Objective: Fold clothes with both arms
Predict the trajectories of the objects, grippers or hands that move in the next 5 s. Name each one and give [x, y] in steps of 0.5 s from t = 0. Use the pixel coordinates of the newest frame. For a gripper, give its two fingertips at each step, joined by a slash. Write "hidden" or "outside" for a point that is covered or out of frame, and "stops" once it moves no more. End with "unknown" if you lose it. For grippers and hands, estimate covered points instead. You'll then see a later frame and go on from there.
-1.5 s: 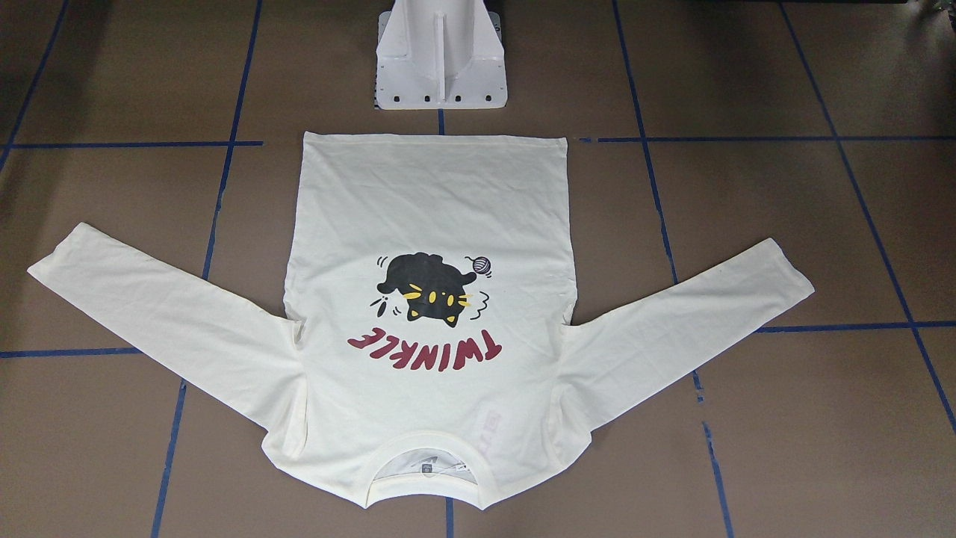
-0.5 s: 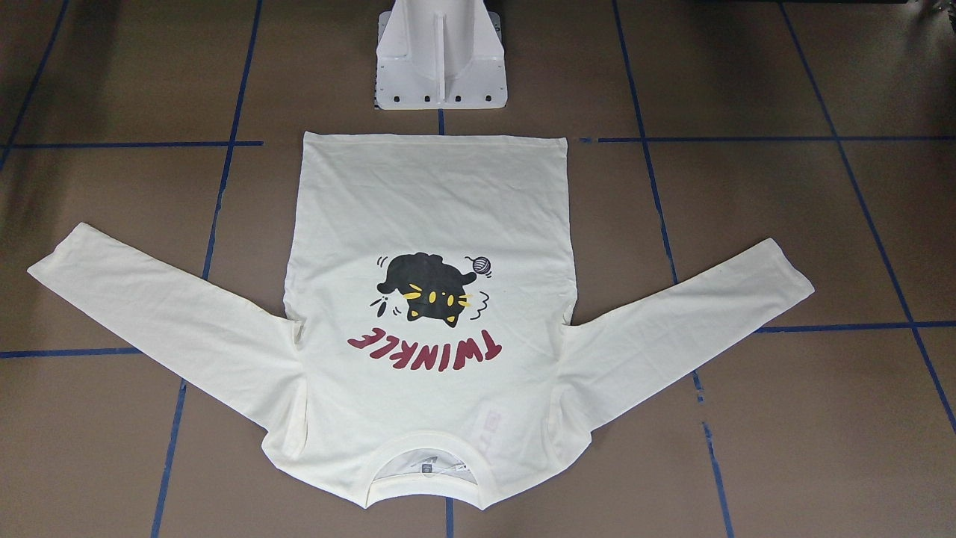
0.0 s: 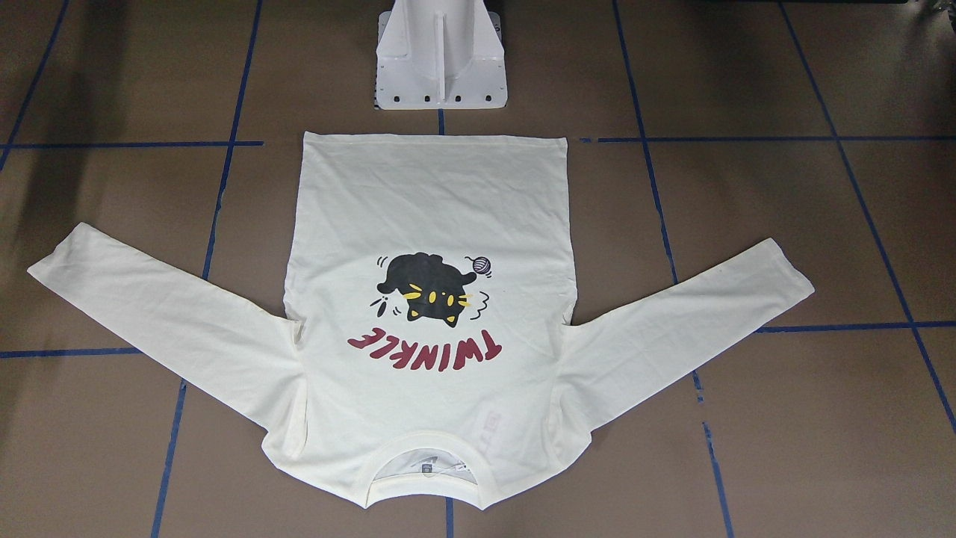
white long-sleeve shirt: [427, 320] [427, 320] [427, 320] [427, 320] [427, 320] [427, 320] [431, 321] [435, 321] [447, 321] [459, 321] [464, 321]
robot's right gripper: outside [41, 262]/outside [66, 258]/[12, 261] [82, 251]/[29, 255] [82, 251]/[35, 254] [68, 256]/[61, 257] [76, 256]/[75, 256] [145, 271]/[144, 272] [315, 299]/[315, 299] [474, 247]/[472, 247] [520, 239]/[519, 239]

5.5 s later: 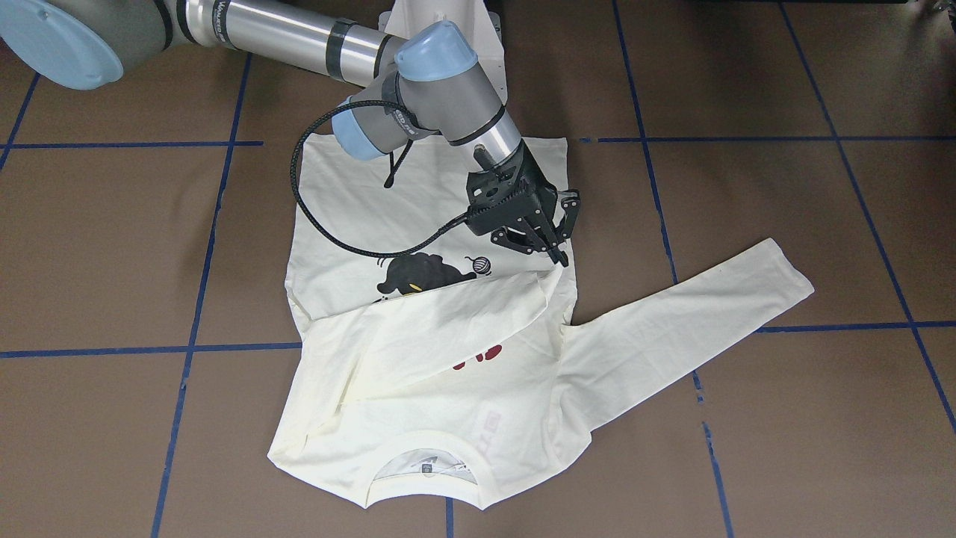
robot's left gripper: outside outside outside outside outside/[932, 271] [864, 278]/[815, 282] [816, 265]/[772, 275] [825, 263]/[781, 276] [820, 265]/[779, 277] [805, 269]/[779, 277] [793, 274]/[781, 278]
robot's right gripper: [567, 265]/[565, 266] [580, 258]/[579, 258] [578, 257]/[576, 258] [607, 257]/[563, 272] [560, 275]/[499, 276] [376, 302]/[312, 294] [247, 303]/[180, 301] [225, 304]/[159, 303] stops

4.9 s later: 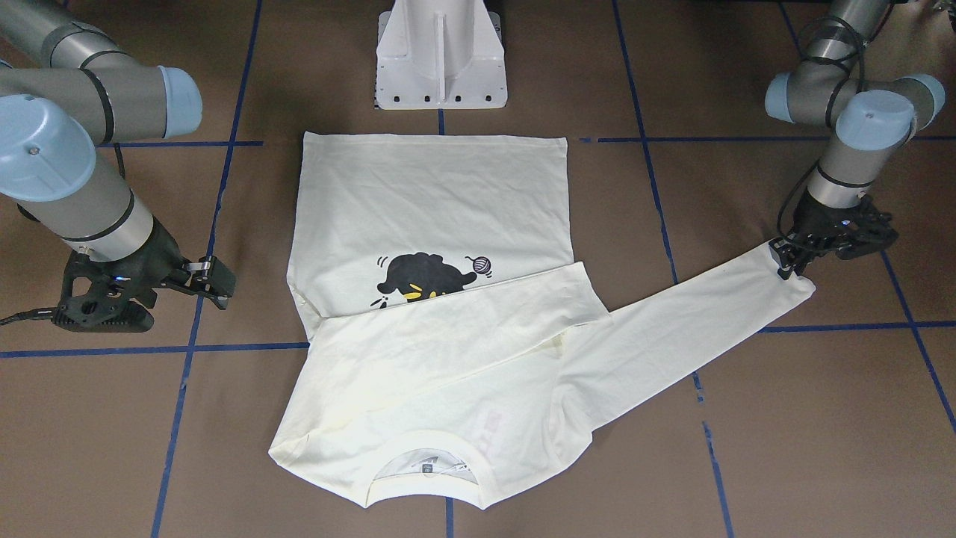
white long-sleeve shirt: [465, 321] [459, 322] [454, 322] [448, 323] [442, 322] [435, 321] stops
robot's left gripper: [796, 273]/[780, 277] [773, 280]/[772, 280] [712, 313]/[711, 313] [610, 301]/[608, 302] [430, 221]/[428, 221] [301, 239]/[300, 239] [287, 251]/[270, 252] [315, 243]/[256, 239] [410, 260]/[351, 253] [540, 229]/[482, 216] [585, 211]/[528, 197]
robot's right gripper: [224, 304]/[158, 303] [212, 305]/[146, 304] [163, 305]/[100, 304] [96, 302]/[33, 298] [79, 300]/[16, 296] [76, 301]/[14, 296] [77, 302]/[15, 297] [95, 292]/[34, 288] [177, 244]/[122, 238] [261, 199]/[213, 192] [317, 151]/[273, 145]

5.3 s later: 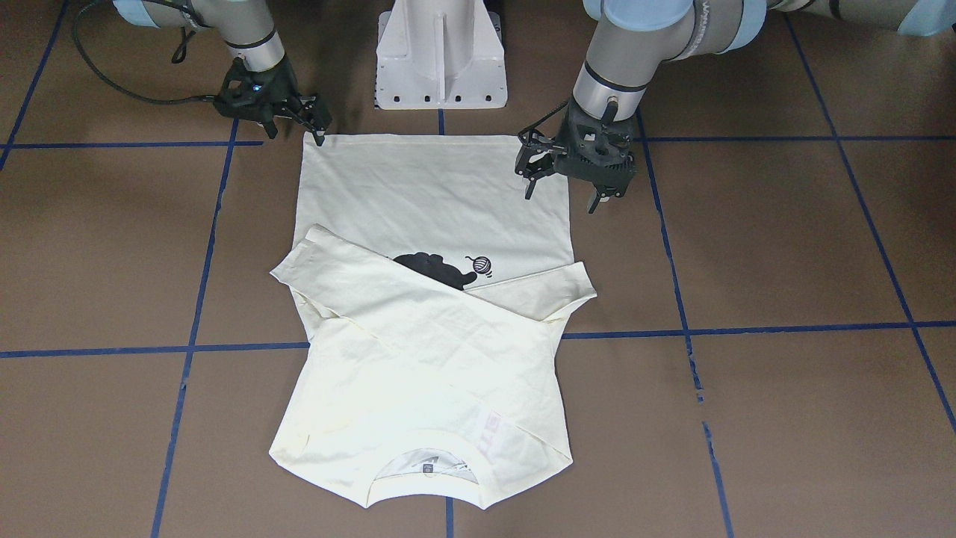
robot's left gripper: [586, 211]/[529, 197] [586, 212]/[529, 198] [584, 212]/[527, 198] [583, 211]/[526, 197] [582, 211]/[526, 198] [576, 194]/[526, 189] [571, 154]/[531, 156] [577, 143]/[539, 148] [578, 145]/[542, 149] [577, 146]/[548, 151] [566, 147]/[556, 149]
robot's right gripper: [322, 145]/[278, 138] [336, 145]/[293, 139] [334, 147]/[295, 141] [326, 147]/[302, 143] [314, 147]/[313, 147] stops

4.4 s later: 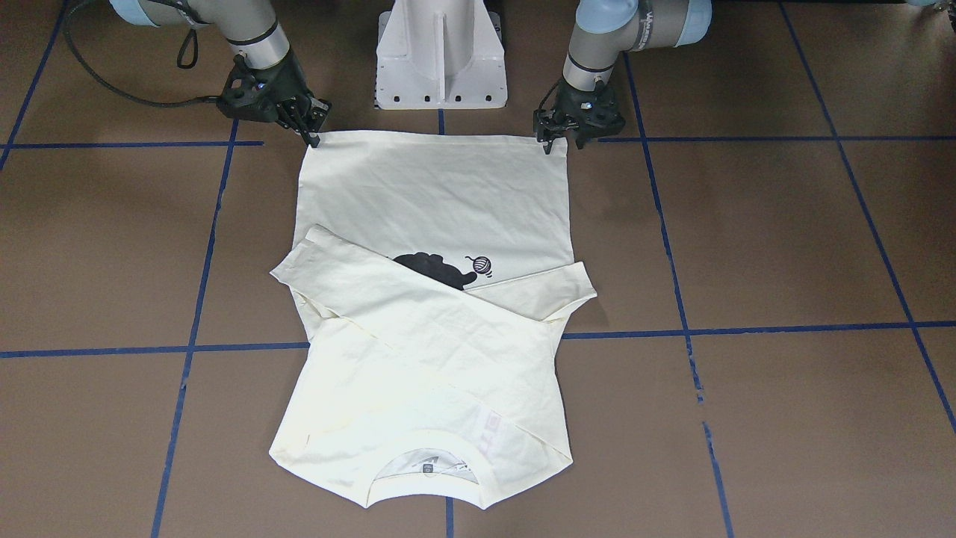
white long-sleeve shirt: [430, 320] [431, 317] [432, 314] [436, 298] [428, 240] [423, 206] [423, 218] [421, 239] [419, 260] [417, 281] [418, 288]
robot's left gripper: [578, 146]/[546, 151] [569, 147]/[554, 149] [560, 143]/[558, 143] [553, 109]/[552, 109] [544, 65]/[543, 65] [536, 35]/[535, 35] [533, 68]/[532, 68] [556, 132]/[555, 132] [565, 160]/[564, 160] [574, 248]/[573, 248] [590, 316]/[589, 316]
robot's right gripper: [317, 146]/[316, 146] [316, 147]/[315, 147] [315, 147]/[314, 147] [312, 127]/[311, 126] [305, 57]/[304, 57] [305, 30]/[305, 30] [296, 87]/[295, 87] [294, 164]/[293, 164] [257, 208]/[256, 208] [254, 274]/[253, 274] [235, 328]/[234, 327]

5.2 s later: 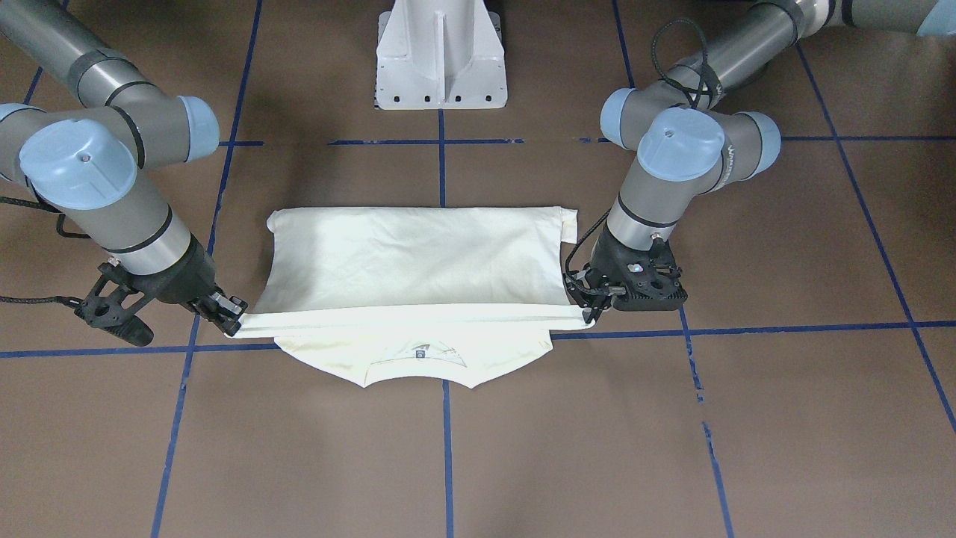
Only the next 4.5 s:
white long-sleeve shirt: [418, 290] [418, 290] [418, 290] [418, 290] [418, 290] [418, 290] [418, 290] [414, 286] [383, 257] [353, 229]
robot's left gripper: [588, 319]/[586, 319] [570, 317]/[569, 317] [569, 315]/[561, 315] [595, 309]/[542, 309] [609, 285]/[554, 284] [607, 261]/[551, 257] [600, 250]/[543, 244] [598, 247]/[541, 239] [597, 245]/[540, 237] [582, 229]/[526, 220]
robot's right gripper: [235, 331]/[234, 331] [248, 327]/[246, 327] [259, 326]/[246, 321] [281, 308]/[234, 296] [286, 256]/[240, 246] [305, 222]/[261, 212] [308, 222]/[266, 212] [294, 225]/[280, 221] [275, 209]/[273, 208] [259, 128]/[257, 127]

